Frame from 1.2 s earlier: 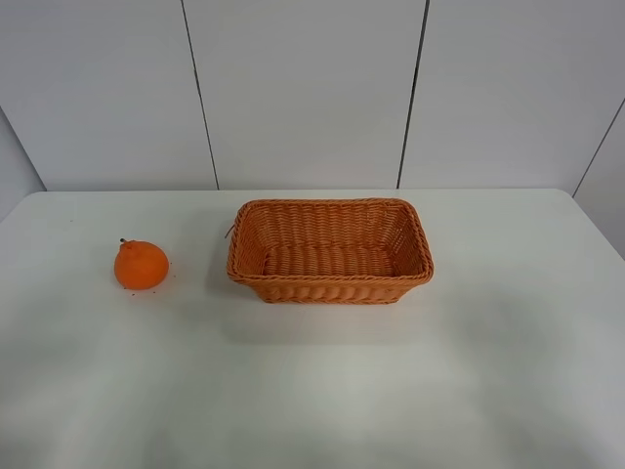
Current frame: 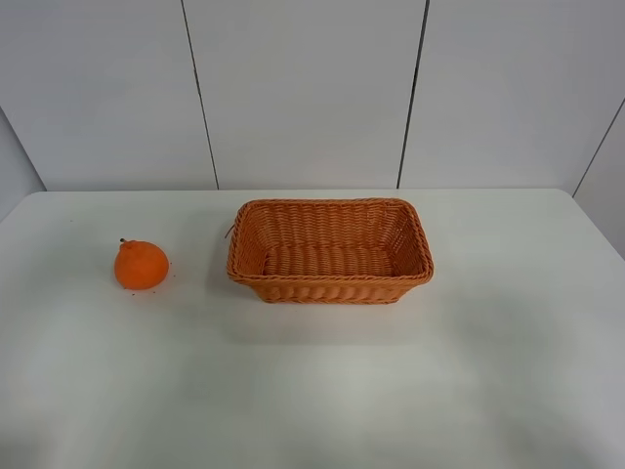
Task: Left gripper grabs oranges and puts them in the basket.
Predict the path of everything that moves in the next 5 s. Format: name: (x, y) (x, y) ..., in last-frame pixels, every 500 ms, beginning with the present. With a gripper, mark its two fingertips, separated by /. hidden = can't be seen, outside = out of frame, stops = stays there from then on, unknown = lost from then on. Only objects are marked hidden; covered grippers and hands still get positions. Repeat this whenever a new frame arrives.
orange: (142, 265) (142, 265) (142, 265) (142, 265) (146, 268) (143, 248) (133, 206) (182, 186) (279, 206) (322, 233) (320, 238)
black left gripper: outside (0, 212)/(70, 212) (59, 210)/(116, 208) (95, 248)/(145, 245) (113, 267)/(158, 263) (118, 251)/(155, 250) (113, 203)/(139, 208) (166, 180)/(185, 189) (267, 199)/(281, 210) (312, 226)/(328, 237) (306, 229)/(335, 243)

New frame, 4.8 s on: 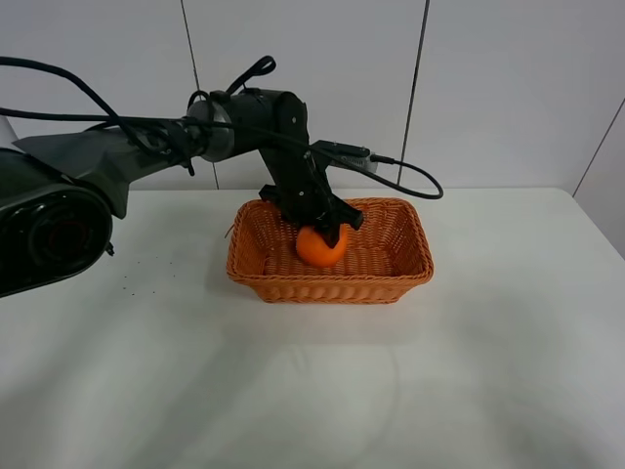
orange: (321, 242) (318, 228) (312, 248) (309, 257) stops
black left gripper: (311, 234)/(333, 247) (297, 218)/(340, 233) (291, 179)/(338, 194) (229, 165)/(275, 177) (141, 162)/(187, 167) (96, 175)/(146, 178) (55, 198)/(113, 200) outside outside outside outside

